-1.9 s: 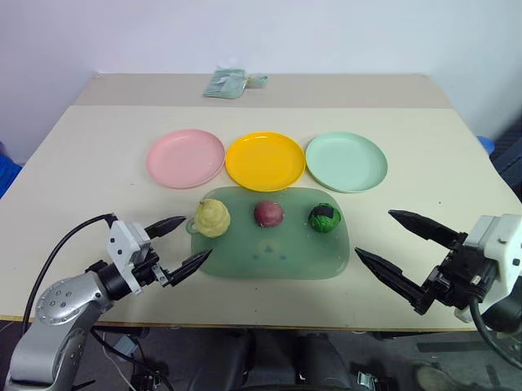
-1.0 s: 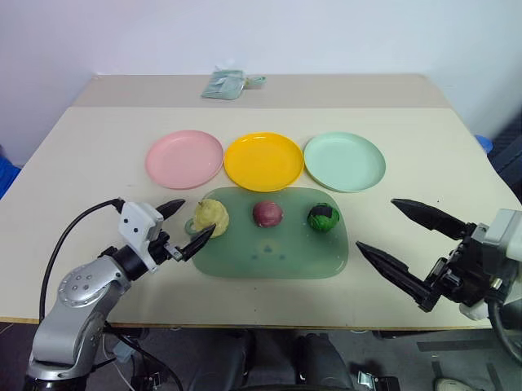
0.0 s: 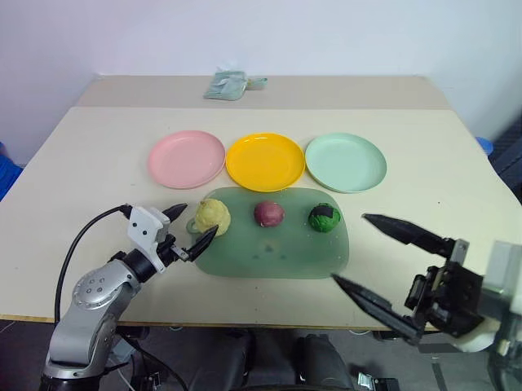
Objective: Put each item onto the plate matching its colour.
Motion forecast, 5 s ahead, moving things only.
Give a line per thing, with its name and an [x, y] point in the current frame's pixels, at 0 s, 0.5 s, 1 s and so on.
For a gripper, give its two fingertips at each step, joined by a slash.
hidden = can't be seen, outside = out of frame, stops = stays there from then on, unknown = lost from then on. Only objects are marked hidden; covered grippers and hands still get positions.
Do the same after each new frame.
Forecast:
pale yellow pear: [212, 218] [193, 215] [165, 216] [165, 213] [166, 211] [166, 209] [166, 209] [166, 209] [166, 209] [166, 209] [205, 169]
purple-red round fruit: [268, 213] [265, 213] [258, 210] stops
green ball-shaped vegetable with black patch: [325, 218] [322, 218] [312, 212] stops
left gripper: [188, 204]/[219, 225] [157, 169]/[193, 182] [164, 167]/[200, 180] [165, 168]/[201, 181] [169, 171]/[204, 185] [148, 185]/[180, 209] [126, 209]/[159, 228] [121, 202]/[158, 209] [121, 191]/[162, 195] [146, 201]/[184, 206] [188, 164]/[220, 168]
right gripper: [362, 215]/[331, 274] [407, 137]/[368, 147] [405, 136]/[366, 146] [400, 135]/[361, 146] [391, 138]/[354, 151] [350, 179]/[325, 209] [318, 178]/[299, 214] [299, 172]/[285, 213] [298, 167]/[283, 207] [300, 167]/[285, 207] [309, 161]/[289, 198]

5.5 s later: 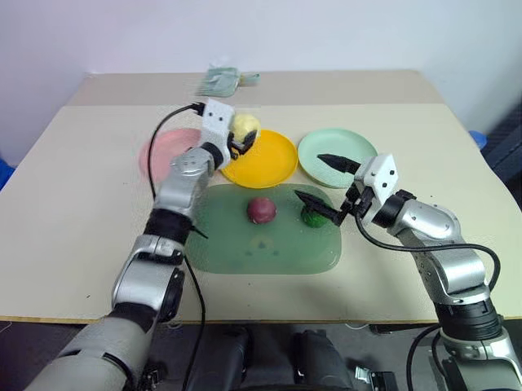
pale yellow pear: [244, 129] [246, 143] [248, 148] [248, 150] [246, 150] [250, 150] [250, 150] [247, 151] [246, 151] [244, 151] [239, 151]
purple-red round fruit: [262, 210] [259, 210] [259, 210] [259, 207] [248, 194] [189, 159] [176, 163] [171, 169] [170, 169] [169, 170] [163, 172]
green ball-shaped vegetable with black patch: [316, 213] [314, 213] [314, 213] [314, 213] [312, 212] [315, 212] [316, 212] [313, 212] [311, 213] [315, 172] [324, 156]
left gripper: [229, 126]/[257, 129] [236, 150]/[259, 164] [241, 170]/[259, 195] [248, 184]/[265, 211] [239, 183]/[260, 200] [176, 154]/[202, 158] [159, 146]/[193, 147] [193, 191]/[210, 220] [206, 211]/[217, 252] [208, 201]/[225, 237] [204, 191]/[229, 222]
right gripper: [317, 156]/[294, 190] [333, 163]/[306, 194] [347, 178]/[317, 208] [358, 195]/[328, 225] [362, 208]/[334, 239] [346, 187]/[320, 221] [335, 182]/[311, 216] [320, 186]/[298, 213] [311, 195]/[295, 214] [316, 159]/[304, 176] [322, 145]/[309, 153]

